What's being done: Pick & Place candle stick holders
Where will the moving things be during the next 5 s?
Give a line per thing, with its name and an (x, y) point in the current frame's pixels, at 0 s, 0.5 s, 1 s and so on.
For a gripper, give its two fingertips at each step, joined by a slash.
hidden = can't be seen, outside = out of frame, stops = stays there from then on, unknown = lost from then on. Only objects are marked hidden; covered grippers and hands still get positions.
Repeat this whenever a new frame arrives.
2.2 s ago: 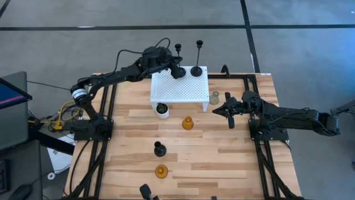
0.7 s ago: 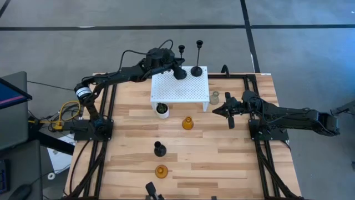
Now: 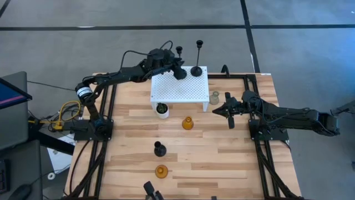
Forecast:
robot's left gripper: (181, 59)/(184, 62) (180, 56)/(185, 62) (169, 56)/(174, 63) (157, 77)/(159, 83) (149, 104)/(149, 108) (151, 126)/(151, 129) (149, 138)/(148, 140) (147, 139)/(146, 141) (149, 139)/(147, 142) (155, 139)/(152, 146) (163, 144)/(159, 151)

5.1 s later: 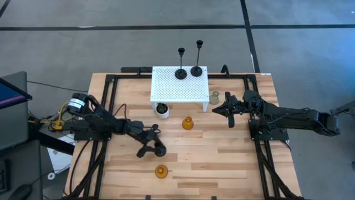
short black candlestick: (160, 149) (159, 150) (159, 149) (158, 139) (158, 128) (159, 106) (158, 84) (161, 70) (164, 66) stops
robot's left gripper: (163, 146)/(159, 153) (163, 151)/(161, 155) (162, 152)/(162, 153) (163, 141)/(162, 142) (161, 130)/(161, 130) (165, 107)/(165, 107) (161, 81)/(161, 81) (165, 69)/(165, 69) (167, 68)/(167, 68) stops

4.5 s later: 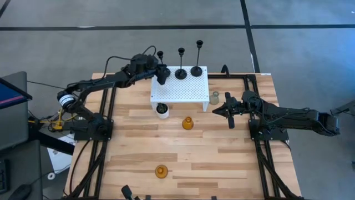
robot's left gripper: (166, 65)/(166, 66) (166, 65)/(166, 65) (167, 66)/(168, 67) (167, 66)/(168, 67) (166, 63)/(170, 67) (166, 62)/(171, 68) (163, 63)/(167, 70) (158, 86)/(159, 93) (160, 110)/(160, 112) (160, 123)/(159, 123) (153, 124)/(153, 124)
robot's right gripper: (212, 112)/(212, 112) (212, 112)/(212, 112) (212, 112)/(212, 112) (212, 112)/(212, 112) (212, 112)/(212, 112) (212, 112)/(212, 112) (212, 112)/(212, 112) (212, 112)/(212, 112) (212, 114)/(212, 114) (210, 119)/(210, 119) (203, 125)/(203, 125)

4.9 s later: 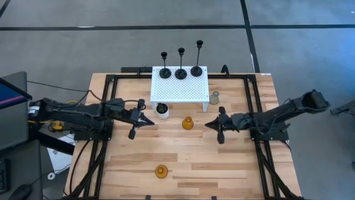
amber glass candle holder: (188, 123) (188, 123) (188, 123) (188, 123) (188, 123) (188, 123) (189, 120) (192, 111) (196, 99) (199, 86) (197, 85)
robot's right gripper: (205, 125)/(205, 125) (196, 128)/(197, 126) (187, 126)/(190, 118) (186, 123)/(190, 114) (182, 126)/(186, 116) (182, 123)/(185, 117) (184, 123)/(185, 120) (188, 118)/(189, 114) (192, 96)/(194, 92) (196, 83)/(198, 80) (193, 82)/(195, 79)

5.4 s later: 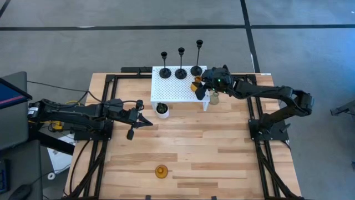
robot's right gripper: (192, 83)/(196, 79) (191, 82)/(196, 75) (204, 91)/(208, 82) (218, 109)/(220, 101) (214, 107)/(216, 100) (217, 102)/(218, 97) (222, 101)/(224, 97) (219, 92)/(222, 89) (216, 93)/(219, 91) (215, 90)/(218, 87) (214, 91)/(219, 87)

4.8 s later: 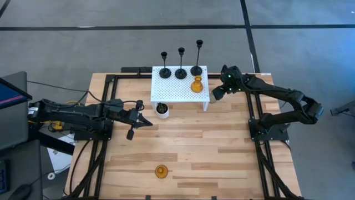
clear glass candle holder: (214, 98) (214, 98) (217, 99) (224, 102) (214, 105) (195, 99) (187, 93) (179, 93) (180, 88) stops
robot's right gripper: (214, 91)/(219, 87) (212, 95)/(217, 92) (218, 96)/(218, 95) (228, 100)/(228, 100) (220, 102)/(220, 101) (200, 97)/(200, 97) (190, 88)/(190, 88) (181, 88)/(181, 88) (183, 84)/(183, 84) stops

